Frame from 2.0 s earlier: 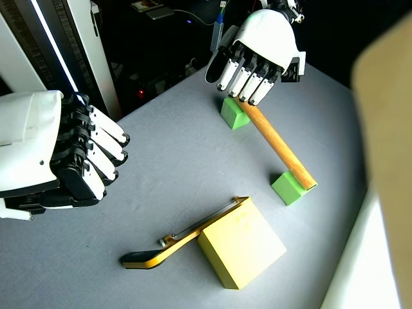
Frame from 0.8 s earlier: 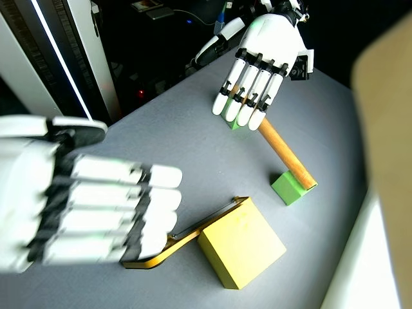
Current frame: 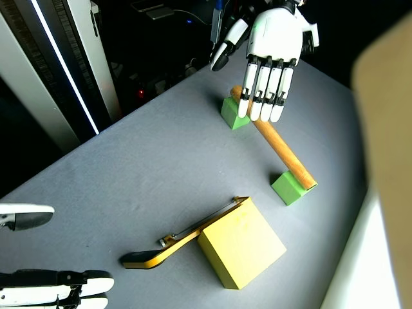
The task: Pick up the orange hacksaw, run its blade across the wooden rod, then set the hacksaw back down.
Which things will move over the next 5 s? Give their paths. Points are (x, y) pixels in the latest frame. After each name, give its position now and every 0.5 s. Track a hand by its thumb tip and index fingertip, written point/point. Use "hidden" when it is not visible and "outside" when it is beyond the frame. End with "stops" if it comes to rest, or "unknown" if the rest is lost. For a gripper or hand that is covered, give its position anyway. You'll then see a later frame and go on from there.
orange hacksaw with black handle: (183, 236) (183, 236) (183, 236) (183, 236) (183, 236) (183, 236) (183, 236) (183, 236) (183, 236) (183, 233) (181, 226)
left robot hand: (53, 211)/(113, 282) (23, 234)/(91, 296) (49, 249)/(116, 302) (81, 250)/(144, 295) (108, 245)/(166, 285) (135, 240)/(193, 278) (147, 232)/(206, 266) (157, 228)/(214, 260) (162, 230)/(216, 260) (164, 231)/(211, 254) (166, 231)/(199, 240)
right robot hand: (213, 70)/(241, 117) (218, 62)/(252, 106) (215, 61)/(249, 103) (214, 62)/(247, 103) (211, 63)/(241, 105) (212, 65)/(241, 106) stops

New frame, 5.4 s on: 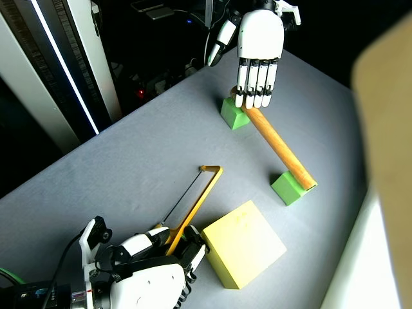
orange hacksaw with black handle: (179, 220) (173, 218) (166, 216) (157, 211) (148, 210) (164, 207) (212, 190) (248, 157) (264, 143) stops
left robot hand: (168, 231)/(189, 229) (162, 226)/(182, 221) (155, 220)/(174, 214) (144, 212)/(161, 206) (133, 208)/(149, 202) (147, 203)/(162, 199) (194, 184)/(209, 184) (234, 154)/(252, 154) (252, 141)/(270, 142) (254, 140)/(271, 141) (256, 139)/(272, 140)

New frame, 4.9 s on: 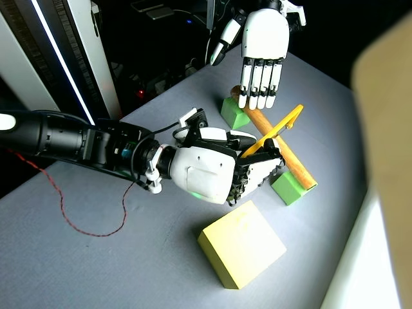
orange hacksaw with black handle: (267, 143) (266, 141) (266, 139) (265, 137) (248, 152) (211, 167) (179, 177) (165, 179) (157, 182) (159, 188) (160, 194)
left robot hand: (256, 139)/(272, 140) (255, 138)/(270, 139) (254, 137)/(268, 137) (254, 136)/(267, 136) (232, 149)/(245, 148) (192, 162)/(204, 164) (157, 171)/(165, 177) (143, 174)/(149, 179) (134, 173)/(142, 180) (134, 163)/(149, 184) (133, 153)/(155, 190)
right robot hand: (212, 65)/(241, 108) (212, 65)/(241, 107) (212, 64)/(241, 107) (212, 64)/(240, 107) (212, 64)/(240, 107) (213, 64)/(241, 107) (209, 67)/(240, 112) (206, 71)/(240, 119) (207, 73)/(243, 123) (210, 72)/(246, 123) (211, 70)/(247, 122)

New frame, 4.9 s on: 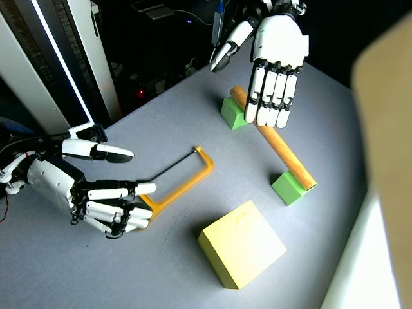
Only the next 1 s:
left robot hand: (133, 155)/(155, 187) (138, 119)/(179, 151) (147, 68)/(221, 83)
right robot hand: (212, 71)/(248, 122) (208, 69)/(241, 119) (206, 66)/(234, 116)

